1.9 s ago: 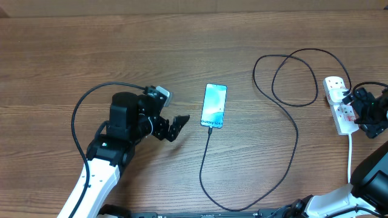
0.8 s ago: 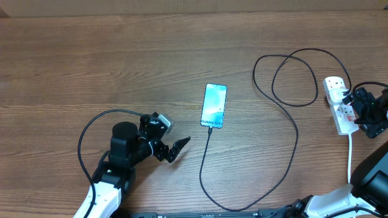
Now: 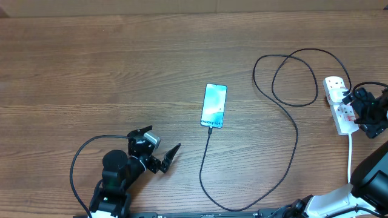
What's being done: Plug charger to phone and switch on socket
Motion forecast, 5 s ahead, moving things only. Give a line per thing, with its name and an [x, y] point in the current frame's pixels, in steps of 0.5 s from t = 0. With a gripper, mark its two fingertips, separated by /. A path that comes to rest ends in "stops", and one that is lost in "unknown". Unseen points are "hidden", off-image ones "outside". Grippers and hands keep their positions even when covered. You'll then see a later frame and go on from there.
robot's left gripper: [153, 129]/[177, 146] [144, 133]/[170, 146] [132, 129]/[161, 138] [117, 126]/[149, 131] stops
robot's right gripper: [345, 102]/[362, 126] [345, 102]/[362, 126] [345, 102]/[362, 126] [345, 102]/[362, 126] [345, 102]/[362, 126] [345, 102]/[362, 126] [345, 102]/[362, 126] [345, 102]/[362, 126] [345, 102]/[362, 126] [346, 102]/[363, 125] [365, 87]/[385, 113]

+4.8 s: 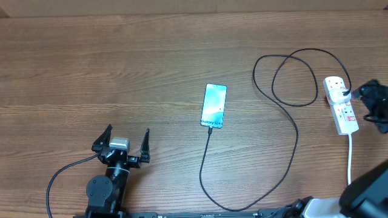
robot's right gripper: [358, 92]/[377, 117] [366, 87]/[385, 113] [366, 87]/[386, 112] [374, 83]/outside [344, 101]/[365, 125] [298, 113]/[323, 126] [291, 106]/[317, 113] [262, 119]/[287, 111] [260, 124]/[285, 115] [258, 139]/[283, 130] [258, 142]/[283, 133]

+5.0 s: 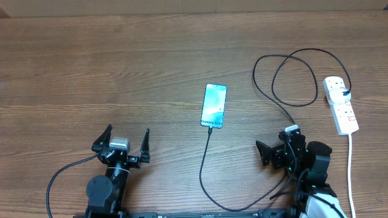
robot's right gripper: [258, 142]/[283, 133] [259, 145]/[284, 136] [260, 142]/[286, 133] [261, 138]/[287, 128] [258, 134]/[287, 120] [260, 132]/[290, 119] stops

